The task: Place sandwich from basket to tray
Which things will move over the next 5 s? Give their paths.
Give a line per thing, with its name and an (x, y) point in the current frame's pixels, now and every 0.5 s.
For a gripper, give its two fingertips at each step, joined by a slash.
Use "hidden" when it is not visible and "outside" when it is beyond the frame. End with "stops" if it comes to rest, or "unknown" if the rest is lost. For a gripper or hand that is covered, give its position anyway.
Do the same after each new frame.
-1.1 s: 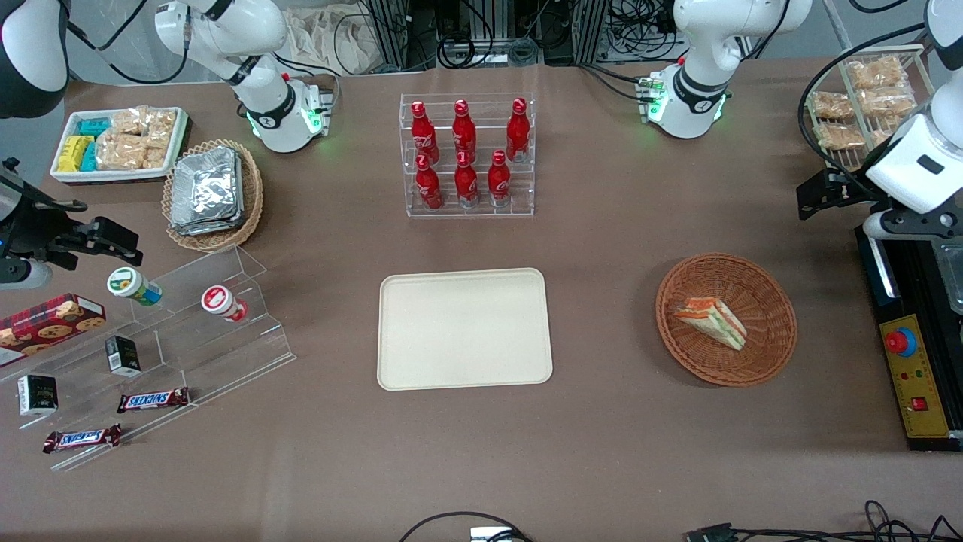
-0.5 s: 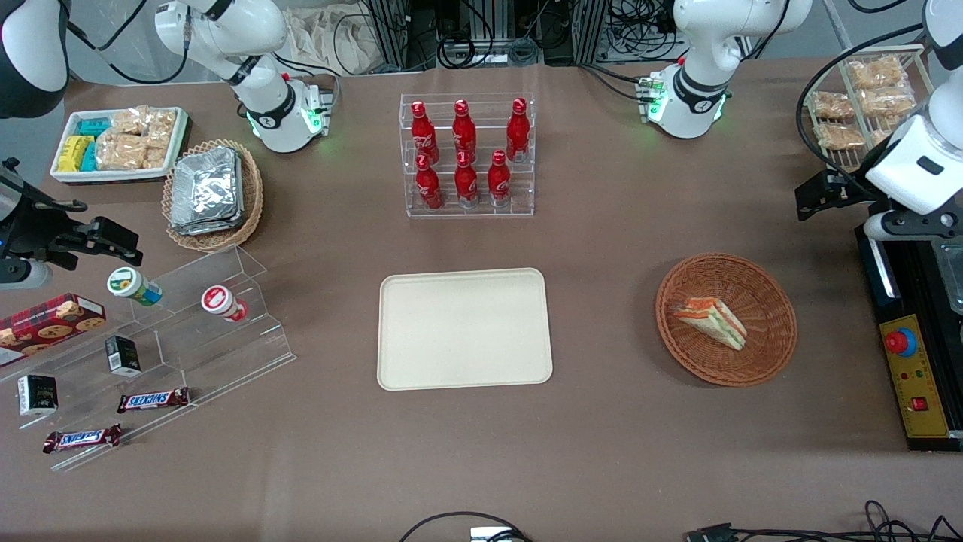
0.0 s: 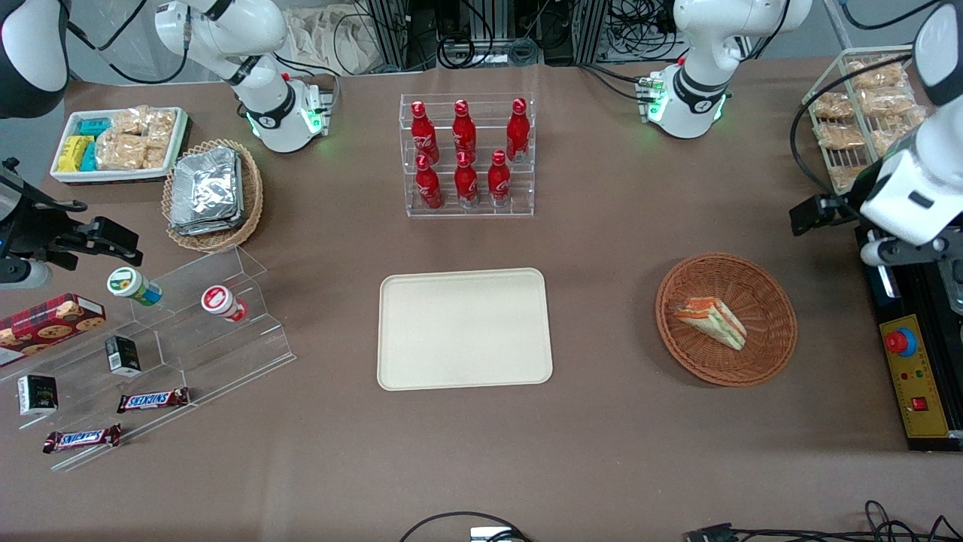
wrapped triangular sandwich: (712, 321) (712, 321) (712, 321) (712, 321) (712, 321) (709, 320) (701, 318) (659, 325) (586, 338) (550, 343) (537, 342)
gripper: (795, 233)/(857, 225) (762, 295)/(804, 265) (728, 331)/(759, 299) (710, 336)/(736, 302) (701, 333)/(724, 301) (709, 322)/(718, 312) (720, 306)/(730, 303) (659, 311)/(669, 312) (568, 319)/(576, 320) (532, 325)/(538, 326) (525, 328)/(539, 330)

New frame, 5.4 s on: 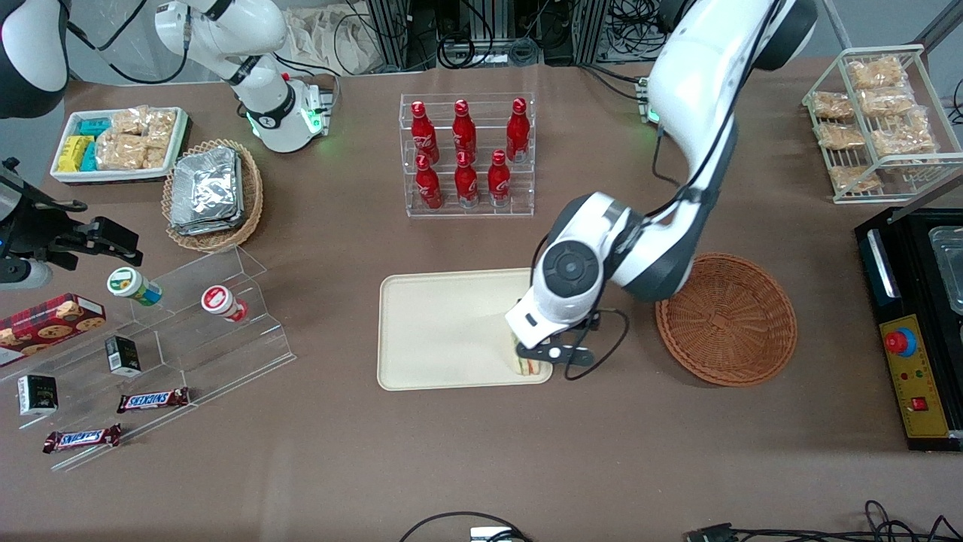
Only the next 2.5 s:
gripper: (533, 322)/(574, 327) (627, 279)/(684, 277) (730, 244)/(795, 239) (740, 238)/(804, 235) (739, 236)/(803, 233) (767, 230)/(829, 226)

